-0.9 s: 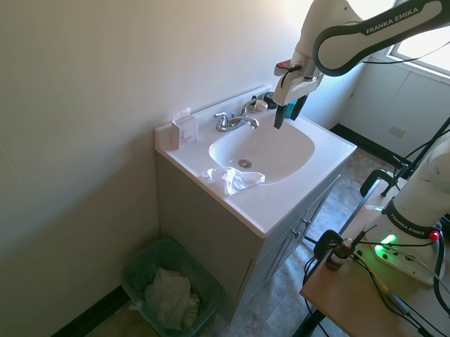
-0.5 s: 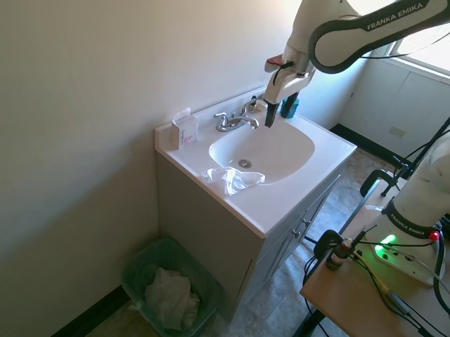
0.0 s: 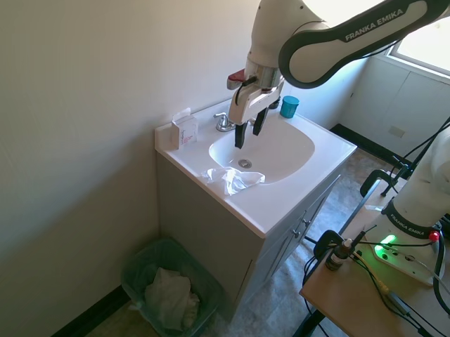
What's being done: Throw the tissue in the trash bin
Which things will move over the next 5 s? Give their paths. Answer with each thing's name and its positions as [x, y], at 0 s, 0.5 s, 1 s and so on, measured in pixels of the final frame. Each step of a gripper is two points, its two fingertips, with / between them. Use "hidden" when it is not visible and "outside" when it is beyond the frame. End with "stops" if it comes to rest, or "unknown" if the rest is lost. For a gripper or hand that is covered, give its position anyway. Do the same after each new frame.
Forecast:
crumpled white tissue: [233, 180] [233, 180] [233, 180] [234, 180] [235, 179] [236, 179] [236, 175] [222, 177] [194, 196] [187, 211] [183, 224]
robot gripper: [238, 147]/[255, 135] [217, 174]/[235, 158] [215, 182]/[233, 166] [215, 186]/[232, 171] [218, 184]/[231, 173] [222, 177]/[228, 173] [224, 170]/[228, 167] [209, 170]/[213, 166] [182, 191]/[187, 187] [174, 207]/[179, 204] [170, 221]/[174, 217]

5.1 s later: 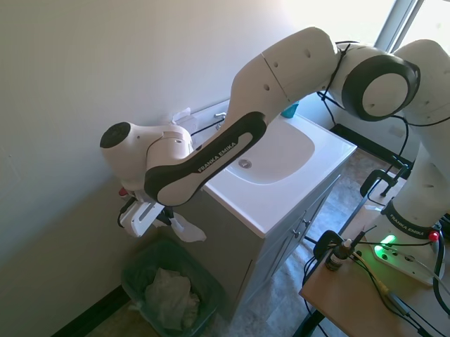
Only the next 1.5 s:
crumpled white tissue: [181, 227] [177, 258] [172, 281] [172, 281]
robot gripper: [169, 225]/[172, 221] [167, 231]/[175, 222] [162, 230]/[175, 215] [156, 206]/[176, 185]

